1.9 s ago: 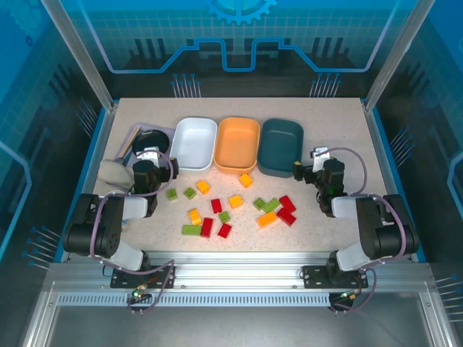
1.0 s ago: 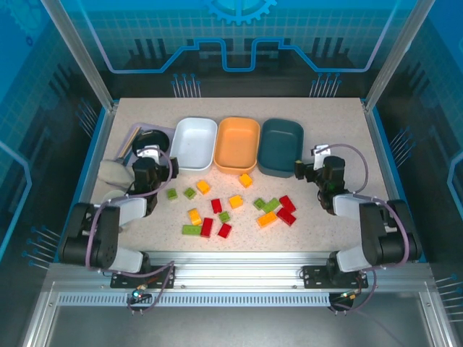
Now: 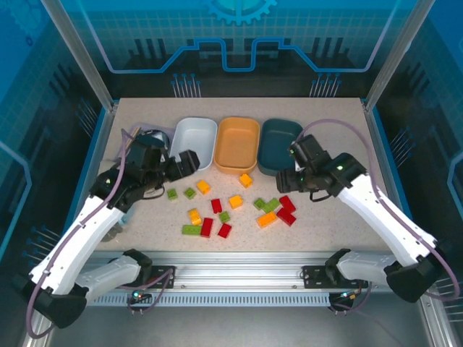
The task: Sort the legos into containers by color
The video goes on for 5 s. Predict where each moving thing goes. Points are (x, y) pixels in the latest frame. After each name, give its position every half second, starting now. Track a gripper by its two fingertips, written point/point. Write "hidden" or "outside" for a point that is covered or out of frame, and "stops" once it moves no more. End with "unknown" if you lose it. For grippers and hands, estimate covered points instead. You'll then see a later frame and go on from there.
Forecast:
red lego brick: (287, 204) (287, 204) (287, 204) (288, 204) (292, 203) (295, 203) (294, 195) (286, 176) (279, 158) stops
robot's left gripper: (169, 169)/(194, 160) (194, 207)/(217, 201) (198, 207)/(222, 201) (199, 207)/(223, 201) (201, 207)/(224, 201) (202, 208)/(225, 201) (212, 206)/(235, 201) (216, 204)/(240, 200) (213, 166)/(236, 156) (207, 163)/(229, 151) (193, 195)/(213, 181)
robot's right gripper: (283, 182)/(304, 180) (284, 206)/(301, 204) (281, 205)/(297, 203) (283, 203)/(297, 202) (283, 203)/(295, 202) (292, 198)/(305, 198) (290, 203)/(303, 203) (292, 201)/(299, 201) (274, 156)/(281, 156) (271, 156)/(283, 157) (251, 157)/(266, 154)

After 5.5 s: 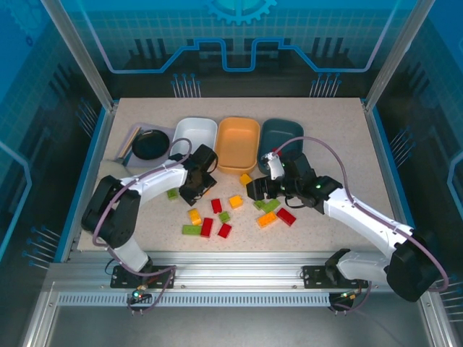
small yellow lego brick: (203, 187) (203, 188) hidden hidden hidden (189, 150) stops
robot's left gripper: (194, 199)/(208, 187) (198, 193)/(211, 182) (201, 191)/(210, 184) (200, 190)/(207, 185) (190, 166)/(197, 161) (189, 154)/(198, 148) (188, 146)/(201, 137) (198, 193)/(217, 183) (189, 205)/(209, 195) (189, 205)/(208, 194) (185, 177)/(204, 161)
robot's right gripper: (247, 188)/(261, 184) (247, 189)/(261, 185) (249, 190)/(263, 186) (250, 189)/(263, 186) (245, 177)/(259, 173) (240, 165)/(254, 163) (255, 177)/(271, 175) (253, 208)/(267, 201) (254, 208)/(265, 201) (258, 204)/(264, 199) (231, 152)/(238, 149)

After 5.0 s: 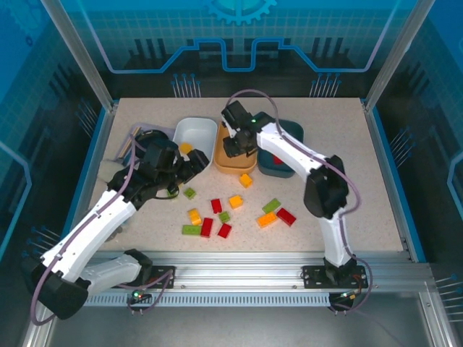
small green lego brick: (171, 194) (171, 194) (171, 194) (172, 194) (172, 194) hidden hidden (229, 160) (228, 162) (228, 164) (227, 166)
robot's left gripper: (185, 178)/(205, 161) (174, 183)/(195, 165) (168, 196)/(188, 180) (161, 199)/(177, 186) (166, 199)/(178, 192) (168, 195)/(175, 192) (210, 156)/(218, 154) (226, 158)/(234, 157) (223, 165)/(236, 164) (225, 152)/(242, 150) (207, 182)/(226, 177)
robot's right gripper: (231, 152)/(238, 149) (232, 159)/(243, 156) (228, 138)/(241, 135) (229, 191)/(242, 185) (226, 189)/(238, 183) (227, 188)/(240, 183) (263, 157)/(278, 159) (277, 167)/(292, 170) (286, 193)/(303, 199) (286, 204)/(305, 216) (280, 210)/(302, 226)

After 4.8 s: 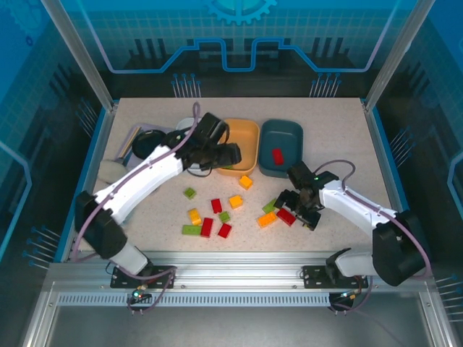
red lego brick: (287, 217) (287, 217) (288, 211) (283, 176) (274, 160) (272, 160) stops
robot's left gripper: (216, 162)/(236, 158) (201, 187)/(219, 181) (200, 188)/(218, 181) (199, 180)/(217, 173) (199, 177)/(217, 169) (199, 176)/(217, 169) (199, 177)/(217, 170) (190, 201)/(209, 192) (189, 217)/(204, 210) (186, 219)/(200, 213) (190, 218)/(198, 215)
robot's right gripper: (280, 210)/(303, 224) (278, 209)/(298, 224) (282, 214)/(295, 224) (277, 170)/(291, 179) (267, 155)/(279, 164) (265, 158)/(277, 168) (264, 150)/(278, 162) (242, 162)/(261, 161) (234, 215)/(250, 203) stops

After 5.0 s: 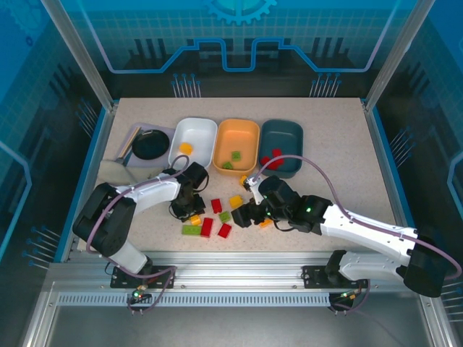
yellow lego brick: (194, 218) (193, 166) (191, 156) (192, 160) (191, 165) (191, 165) (191, 165) (191, 165) (191, 165) (191, 165) hidden
long green lego brick: hidden (271, 205) (271, 205) (271, 205) (271, 205) (271, 205) (271, 205) (272, 206) (270, 202) (250, 170) (239, 160)
robot's left gripper: (190, 218)/(198, 215) (187, 164)/(194, 159) (186, 163)/(192, 158) (186, 164)/(193, 158) (185, 159)/(197, 148) (203, 164)/(220, 156) (191, 191)/(208, 184) (191, 193)/(207, 186) (191, 198)/(208, 191) (187, 186)/(204, 178) (185, 170)/(202, 160)
robot's right gripper: (234, 212)/(251, 201) (239, 173)/(258, 168) (231, 155)/(249, 154) (235, 157)/(252, 157) (254, 170)/(274, 173) (269, 194)/(285, 203) (268, 198)/(281, 207) (271, 203)/(280, 210) (273, 203)/(279, 209) (250, 165)/(257, 168) (238, 154)/(245, 156)

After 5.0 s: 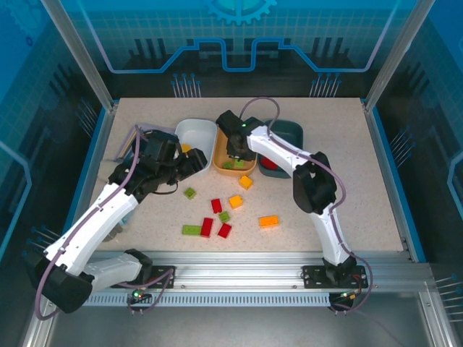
small yellow lego brick: (245, 182) (245, 182) (245, 182) (245, 182) hidden hidden hidden hidden (197, 154) (199, 155) (198, 158)
robot's left gripper: (185, 170)/(202, 160) (185, 171)/(202, 161) (191, 178)/(208, 168) (225, 192)/(244, 192) (232, 185)/(253, 187) (237, 182)/(252, 184) (240, 185)/(251, 187) (207, 166)/(219, 164) (191, 156)/(202, 153) (193, 156)/(203, 153) (189, 148)/(206, 142)
robot's right gripper: (238, 155)/(245, 156) (236, 158)/(249, 161) (231, 131)/(248, 136) (266, 196)/(287, 197) (276, 199)/(298, 202) (280, 197)/(300, 202) (279, 198)/(299, 202) (260, 195)/(278, 193) (218, 177)/(237, 171) (211, 173)/(230, 168) (221, 182)/(241, 177)

